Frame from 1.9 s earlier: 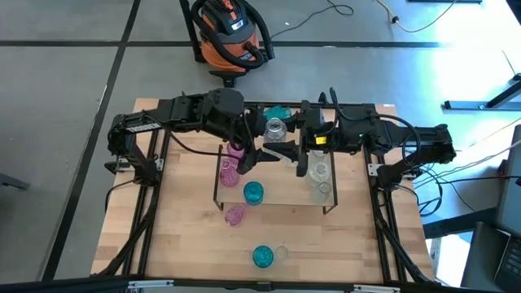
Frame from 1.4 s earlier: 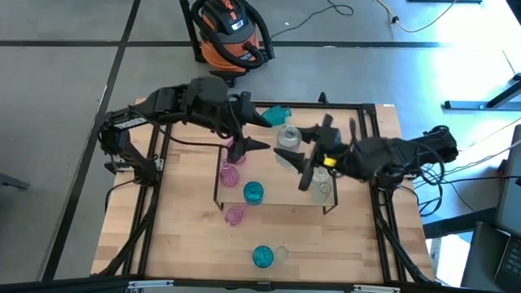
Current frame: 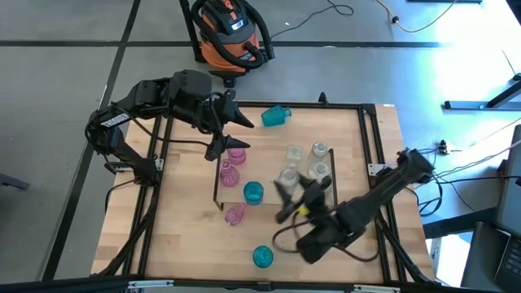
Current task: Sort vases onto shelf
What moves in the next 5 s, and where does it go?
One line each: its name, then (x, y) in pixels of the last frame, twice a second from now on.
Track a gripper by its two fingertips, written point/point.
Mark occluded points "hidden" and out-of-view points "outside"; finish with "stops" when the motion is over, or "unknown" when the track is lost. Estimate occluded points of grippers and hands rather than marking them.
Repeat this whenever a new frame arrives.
clear glass vase: (287, 182) (291, 183) (294, 183) (290, 184) (284, 187) (276, 187) (274, 182) (274, 180) (274, 181) (276, 185) (277, 186)
robot's right gripper: (278, 179)/(289, 171) (292, 178)/(303, 171) (284, 182)/(295, 175) (282, 182)/(293, 175) (275, 183)/(286, 175) (266, 183)/(278, 176) (266, 177)/(277, 171) (265, 176)/(277, 170) (265, 177)/(277, 170) (264, 177)/(278, 169) (264, 172)/(279, 163)

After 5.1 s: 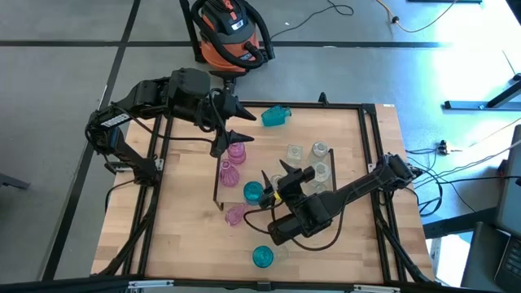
robot's left gripper: (256, 121)/(254, 140) (254, 125)/(252, 143) (242, 135)/(240, 151) stops
robot's right gripper: (264, 170)/(280, 161) (271, 167)/(283, 154) (282, 166)/(282, 165) (281, 179)/(284, 172) (279, 181)/(280, 181) (278, 182)/(278, 182) (280, 182)/(280, 182) (285, 179)/(285, 179) stops

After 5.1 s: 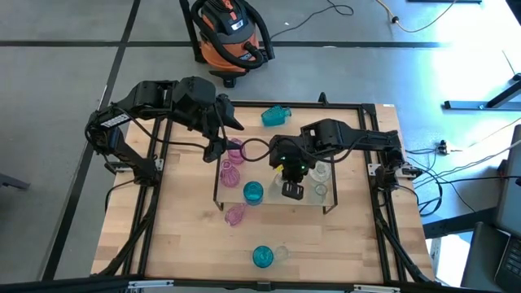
clear glass vase: (278, 186) (278, 186) (278, 186) (277, 185) (276, 183) (276, 176) (286, 170) (294, 169) stops
robot's right gripper: (284, 181)/(284, 181) (284, 182)/(284, 182) (285, 182)/(285, 181) (285, 182)/(285, 179) (284, 180)/(285, 177) (285, 170)/(286, 167) (296, 174)/(296, 171) (304, 164)/(305, 162) stops

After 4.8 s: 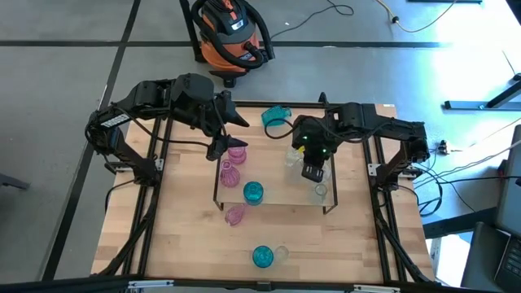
robot's left gripper: (249, 128)/(247, 145) (249, 128)/(247, 145) (249, 128)/(247, 145) (249, 127)/(247, 145) (264, 159)/(262, 173) (277, 174)/(277, 175) (283, 171)/(283, 171) (288, 170)/(288, 170) (268, 167)/(268, 167) (247, 196)/(247, 196) (246, 195)/(246, 195)
robot's right gripper: (305, 166)/(306, 164) (305, 165)/(306, 165) (306, 166)/(306, 166) (309, 164)/(309, 164) (311, 147)/(311, 147) (326, 148)/(326, 148) (328, 148)/(328, 148) (328, 148)/(328, 148) (323, 156)/(323, 156) (301, 176)/(301, 176) (311, 174)/(311, 174)

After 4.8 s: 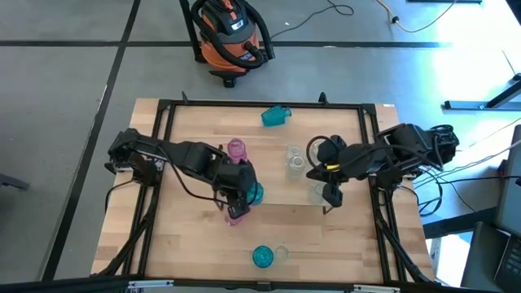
robot's left gripper: (244, 196)/(244, 196) (248, 193)/(248, 193) (243, 185)/(243, 185) (228, 177)/(228, 177) (228, 182)/(228, 182) (229, 180)/(229, 180) (224, 191)/(224, 191) stops
robot's right gripper: (307, 176)/(307, 176) (316, 173)/(316, 173) (302, 179)/(302, 179) (260, 176)/(260, 176) (249, 174)/(249, 174) (242, 170)/(242, 170) (252, 169)/(252, 169) (259, 192)/(259, 192) (257, 190)/(257, 190) (258, 189)/(258, 189) (261, 186)/(261, 186)

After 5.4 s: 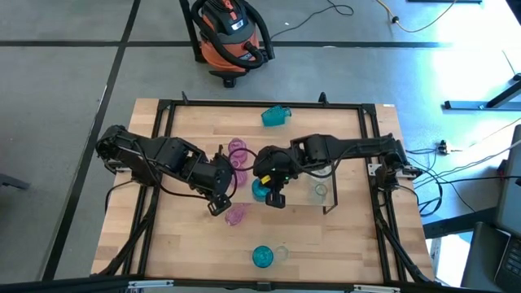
robot's left gripper: (222, 193)/(222, 193) (222, 192)/(222, 192) (236, 177)/(236, 177) (232, 111)/(232, 111) (216, 71)/(216, 71) (221, 71)/(221, 71) (223, 73)/(223, 73) (224, 74)/(224, 74) (226, 76)/(226, 76) (229, 78)/(229, 78) (233, 82)/(233, 82)
robot's right gripper: (261, 185)/(261, 185) (264, 180)/(264, 180) (278, 128)/(278, 128) (289, 89)/(289, 89) (293, 89)/(297, 90) (287, 102)/(294, 103) (285, 110)/(291, 112) (282, 112)/(287, 113) (284, 111)/(284, 111) (281, 100)/(281, 100) (279, 115)/(279, 115)

